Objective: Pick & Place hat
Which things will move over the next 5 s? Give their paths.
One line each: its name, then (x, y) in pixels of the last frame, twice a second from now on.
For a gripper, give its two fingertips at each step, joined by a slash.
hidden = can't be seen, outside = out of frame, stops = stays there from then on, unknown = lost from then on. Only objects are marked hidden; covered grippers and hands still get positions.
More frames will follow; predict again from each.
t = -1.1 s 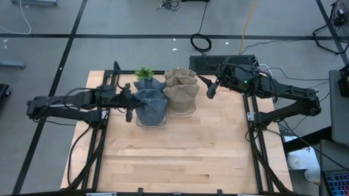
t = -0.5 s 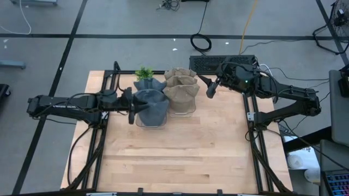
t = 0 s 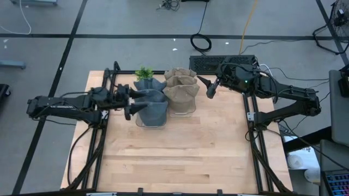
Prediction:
robot's left gripper: (146, 95)/(147, 105) (138, 84)/(138, 96) (124, 83)/(124, 96) (121, 88)/(121, 101) (126, 92)/(126, 104) (125, 94)/(126, 106) (127, 94)/(128, 106) (132, 97)/(133, 108) (134, 99)/(136, 109) (136, 103)/(137, 113) (136, 103)/(137, 113)
robot's right gripper: (197, 76)/(204, 64) (198, 75)/(205, 64) (208, 87)/(212, 75) (216, 96)/(219, 86) (218, 100)/(221, 91) (220, 101)/(223, 92) (219, 104)/(222, 95) (218, 105)/(222, 96) (217, 105)/(221, 98) stops

